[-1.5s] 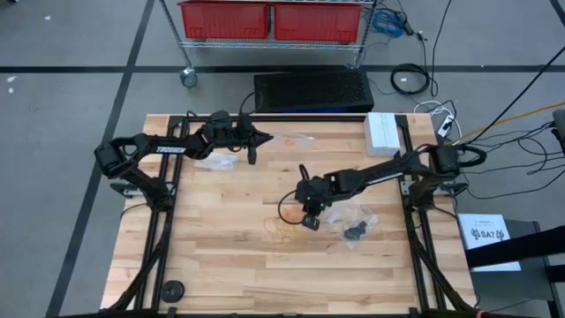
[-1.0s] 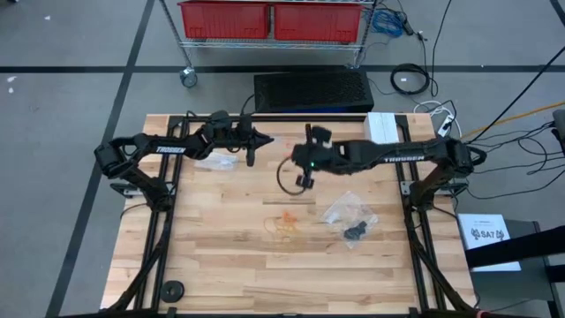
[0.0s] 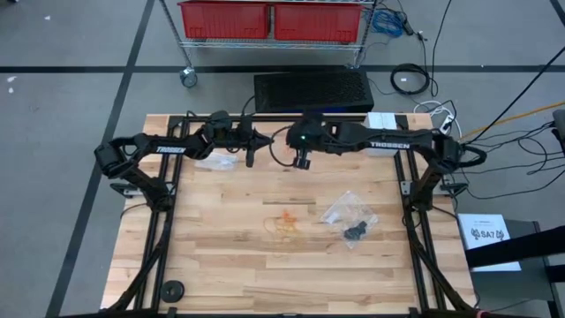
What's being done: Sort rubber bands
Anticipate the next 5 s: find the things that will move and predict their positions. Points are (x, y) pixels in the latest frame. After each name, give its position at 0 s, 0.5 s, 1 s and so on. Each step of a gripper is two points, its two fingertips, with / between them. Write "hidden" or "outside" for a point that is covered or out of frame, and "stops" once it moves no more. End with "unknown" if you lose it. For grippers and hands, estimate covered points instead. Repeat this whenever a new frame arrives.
clear zip bag: (291, 146) (291, 146) (291, 146) (291, 146) (291, 146) (291, 146) (292, 148) (288, 143) (283, 138) stops
robot's left gripper: (274, 141)/(274, 141) (274, 141)/(274, 141) (274, 141)/(274, 141) (274, 141)/(274, 141) (274, 141)/(274, 141) (274, 141)/(274, 141) (275, 142)/(275, 142) (272, 136)/(272, 136) (263, 131)/(263, 131) stops
robot's right gripper: (294, 138)/(294, 138) (296, 124)/(296, 124) (299, 125)/(299, 125) (298, 132)/(298, 132) (294, 143)/(294, 143) (291, 148)/(291, 148) (294, 159)/(294, 156) (296, 160)/(297, 155) (289, 205)/(290, 201) (285, 215)/(289, 209) (284, 212)/(287, 209)

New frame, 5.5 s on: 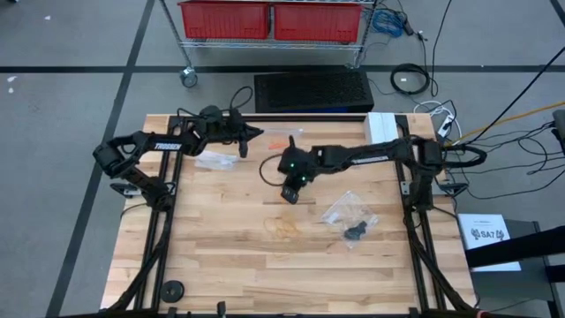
orange rubber band: hidden (277, 145) (286, 142) (296, 138) (297, 138) hidden hidden (291, 141) hidden hidden hidden
robot's right gripper: (283, 188)/(283, 188) (279, 140)/(279, 140) (285, 126)/(285, 126) (283, 120)/(283, 120) (285, 123)/(285, 123) (285, 123)/(285, 123) (284, 121)/(284, 121) (284, 118)/(284, 118) (284, 121)/(284, 121) (283, 126)/(283, 126) (285, 130)/(285, 130)

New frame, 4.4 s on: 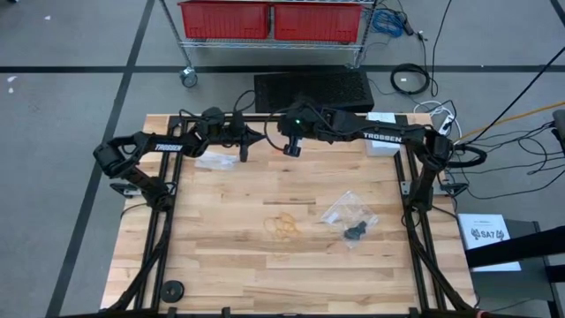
robot's right gripper: (283, 125)/(283, 125) (285, 129)/(285, 129) (284, 135)/(284, 135) (280, 140)/(280, 139) (279, 141)/(281, 133) (287, 135)/(290, 126) (315, 146)/(317, 140) (311, 146)/(314, 140) (308, 156)/(311, 148) stops

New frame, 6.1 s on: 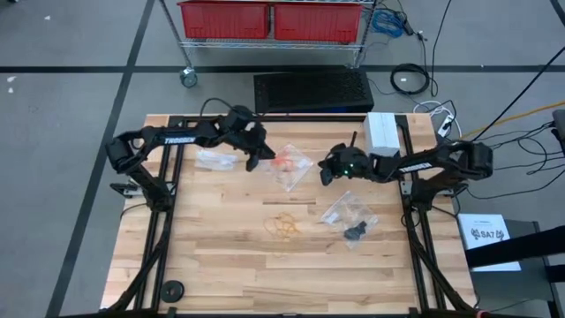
clear zip bag: (288, 166) (283, 164) (278, 164) (276, 164) (284, 157) (293, 150) stops
orange rubber band: (281, 163) (277, 162) (272, 161) (270, 161) (280, 159) (290, 156) (290, 164) (289, 163) (291, 160) stops
orange rubber band: (283, 161) (279, 159) (274, 158) (272, 157) (282, 156) (292, 154) (294, 162) stops
robot's left gripper: (274, 155)/(274, 158) (268, 159)/(268, 159) (268, 147)/(268, 147) (266, 140)/(266, 140) (266, 132)/(266, 132) (276, 141)/(275, 144) (282, 145)/(281, 152) (283, 145)/(283, 147) (284, 150)/(284, 150) stops
robot's right gripper: (318, 163)/(318, 163) (305, 160)/(305, 160) (297, 162)/(301, 160) (292, 160)/(300, 159) (295, 152)/(296, 152) (298, 143)/(298, 143) (296, 149)/(296, 149) (296, 150)/(296, 150) (293, 149)/(294, 148) (289, 153)/(290, 147) (289, 151)/(290, 146)

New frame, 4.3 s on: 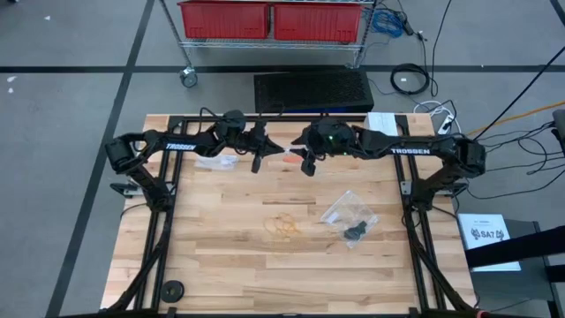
robot's right gripper: (290, 150)/(292, 145) (289, 152)/(290, 147) (286, 151)/(287, 147) (291, 152)/(291, 152) (291, 149)/(291, 149) (290, 151)/(290, 151) (290, 152)/(290, 152) (291, 152)/(291, 152) (295, 154)/(295, 154) (311, 159)/(311, 159) (323, 155)/(323, 155)

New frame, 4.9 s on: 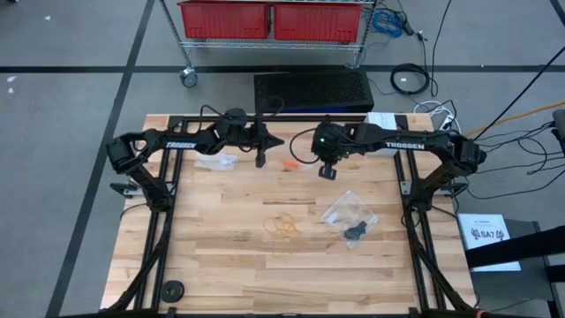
whitish clear zip bag: (216, 161) (216, 161) (220, 161) (228, 163) (237, 165) (241, 165) stops
orange rubber band: (293, 164) (301, 164) (305, 164) (304, 164) (302, 164) (303, 163) (304, 163) hidden hidden hidden hidden
robot's left gripper: (282, 141)/(282, 141) (274, 136)/(274, 137) (250, 149)/(251, 150) (226, 165)/(226, 165) (258, 150)/(258, 150) (242, 157)/(242, 157) (239, 153)/(239, 153) (238, 155)/(238, 155) (237, 160)/(237, 160) (237, 159)/(237, 159) (239, 156)/(239, 156)
robot's right gripper: (322, 157)/(322, 157) (326, 145)/(327, 141) (314, 160)/(315, 156) (306, 173)/(306, 172) (305, 174)/(305, 172) (287, 165)/(288, 160) (260, 160)/(264, 155) (259, 160)/(264, 156) (256, 165)/(261, 161) (253, 166)/(253, 166) (256, 169)/(257, 167)

